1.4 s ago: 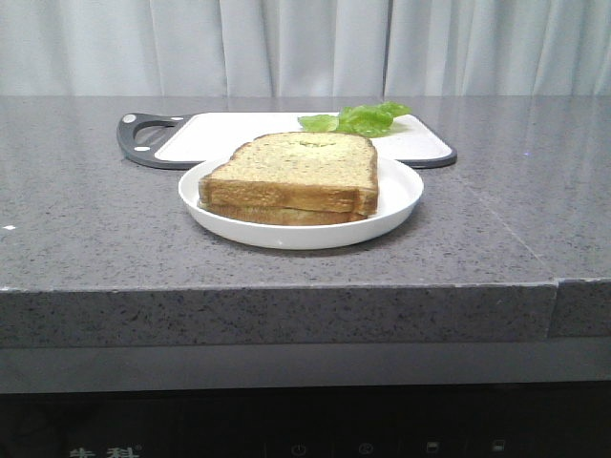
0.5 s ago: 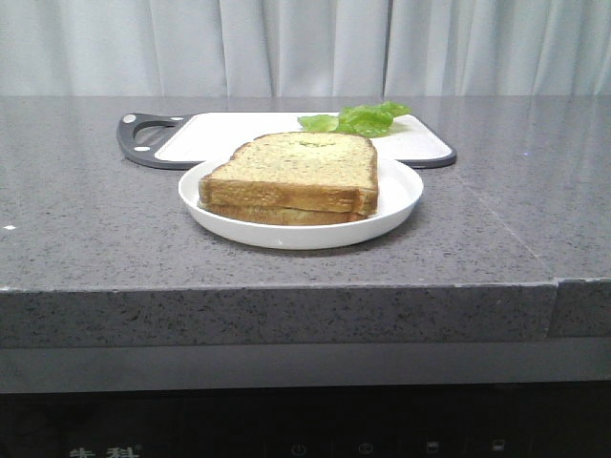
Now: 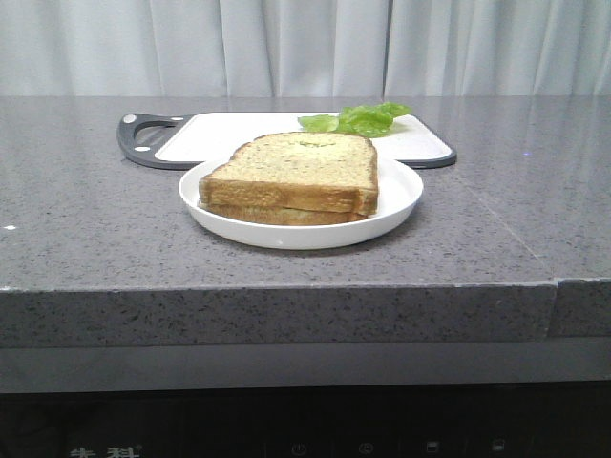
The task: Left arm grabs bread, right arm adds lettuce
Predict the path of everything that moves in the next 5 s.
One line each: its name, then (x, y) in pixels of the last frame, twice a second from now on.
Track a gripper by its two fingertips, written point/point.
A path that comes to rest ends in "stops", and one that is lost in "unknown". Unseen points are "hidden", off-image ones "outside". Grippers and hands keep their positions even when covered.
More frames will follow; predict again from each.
toasted bread slice: (294, 172) (294, 172) (294, 172) (294, 172) (294, 172) (294, 172) (294, 171) (294, 170) (294, 169) (291, 152) (284, 77)
left gripper: outside outside outside outside outside outside (189, 126)/(280, 118) (218, 145)/(274, 138) (247, 163)/(268, 157) (245, 128)/(264, 121) outside

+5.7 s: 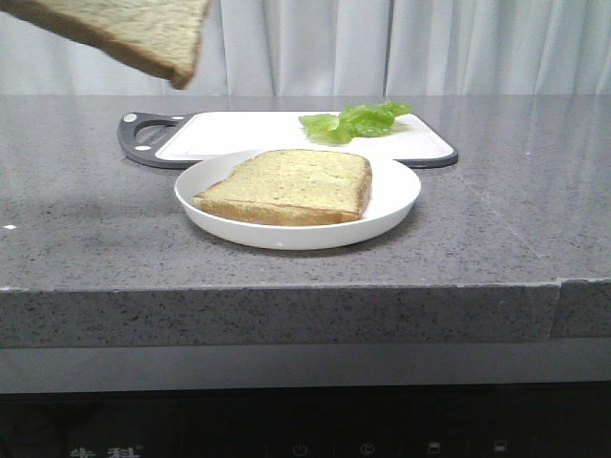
toasted bread slice: (119, 19) (36, 34) (19, 40) stops
green lettuce leaf: (354, 121) (354, 121) (354, 121) (354, 121) (354, 121) (353, 121) (352, 107) (355, 39) (333, 44) (298, 129) (297, 168)
right gripper: outside outside outside (442, 84)/(429, 76) (373, 112)/(362, 103) (371, 131)/(361, 122) (387, 116)/(377, 107) (395, 46)/(386, 38) (384, 52)/(372, 43) (358, 142)/(339, 125) (348, 172)/(327, 156)

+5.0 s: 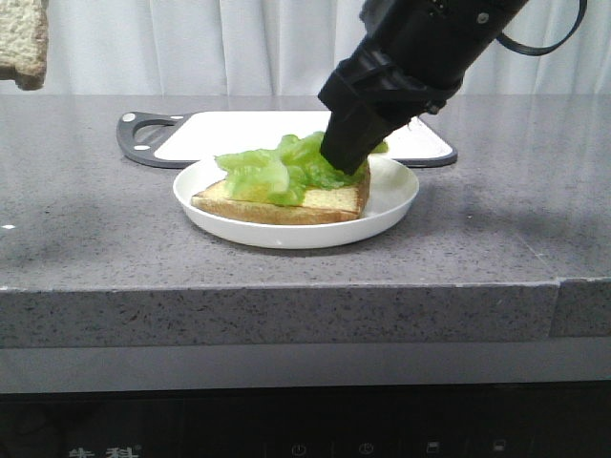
toasted bread slice: (19, 40) (19, 42) (20, 42) (114, 71) (208, 100) (301, 129) (301, 140) stops
green lettuce leaf: (297, 168) (297, 166) (297, 166) (296, 169) (295, 172) (294, 176) (294, 182) stops
left gripper: outside outside outside outside outside (239, 117)/(264, 104) (222, 142)/(262, 121) (206, 77)/(244, 54) (116, 4)/(136, 3) outside outside
right gripper: (347, 173)/(327, 156) (374, 116)/(354, 101) (494, 25)/(480, 14) outside outside outside outside outside outside outside outside

